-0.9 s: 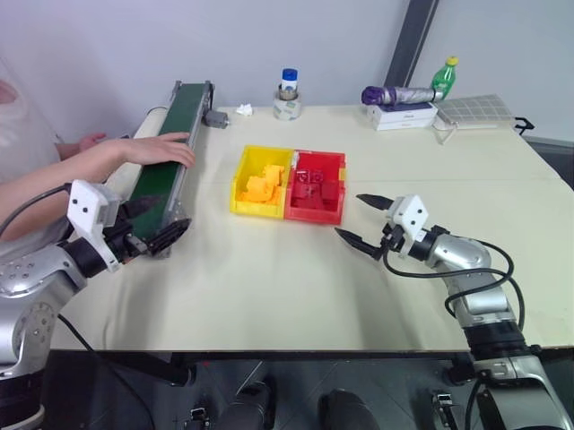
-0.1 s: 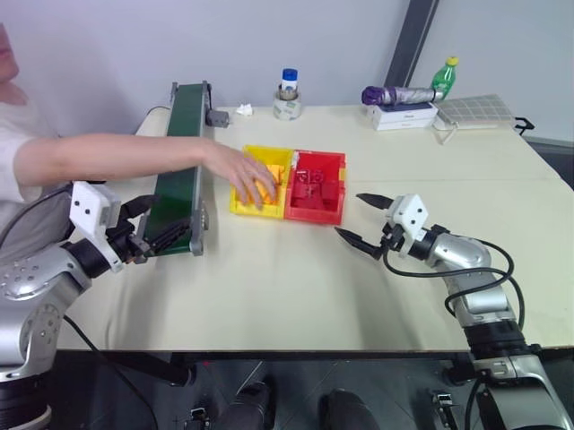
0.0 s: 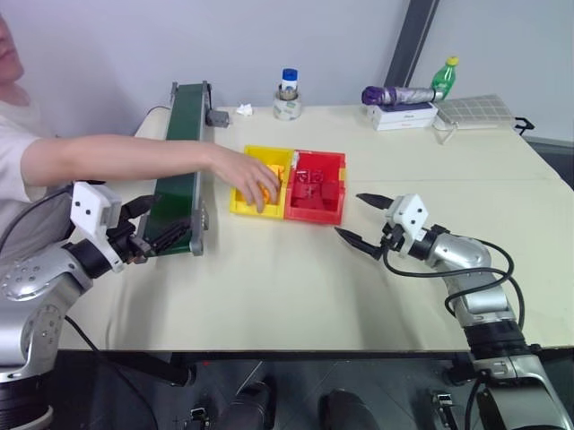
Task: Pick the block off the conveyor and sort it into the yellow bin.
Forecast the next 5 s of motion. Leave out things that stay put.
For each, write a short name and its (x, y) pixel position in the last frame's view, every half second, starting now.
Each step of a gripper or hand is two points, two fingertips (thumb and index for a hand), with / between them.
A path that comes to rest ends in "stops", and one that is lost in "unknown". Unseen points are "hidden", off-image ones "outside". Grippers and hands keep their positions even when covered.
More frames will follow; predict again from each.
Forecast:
yellow block: (260, 189) (215, 128) (188, 93) (186, 98) (185, 106) (186, 117) (186, 128) (184, 141) (183, 156) (181, 165) hidden
left gripper: (160, 196)/(190, 221) (160, 195)/(191, 219) (160, 195)/(192, 218) (163, 198)/(194, 221) (162, 200)/(195, 221) (150, 204)/(191, 218) (145, 210)/(191, 217) (146, 216)/(194, 220) (151, 202)/(198, 205) (158, 185)/(198, 188) (168, 182)/(192, 184)
hand on the right: (269, 179)/(274, 201) (219, 123)/(227, 130) (175, 99)/(186, 98) (119, 162)/(128, 158) (94, 192)/(102, 187) (97, 193)/(103, 196) (91, 204)/(97, 204) (89, 203)/(96, 203) (90, 197)/(102, 193) (89, 200)/(102, 194) (85, 210)/(92, 212)

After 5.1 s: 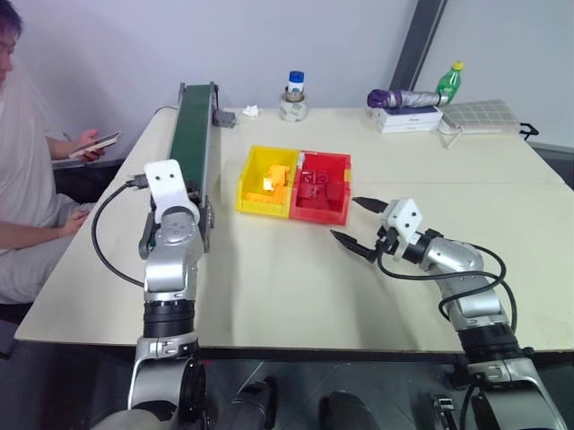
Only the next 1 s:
left gripper: (170, 182)/(191, 184) (213, 137)/(235, 136) (247, 146)/(268, 146)
hand on the right: (84, 212)/(91, 215) (92, 199)/(99, 200) (85, 203)/(92, 206)

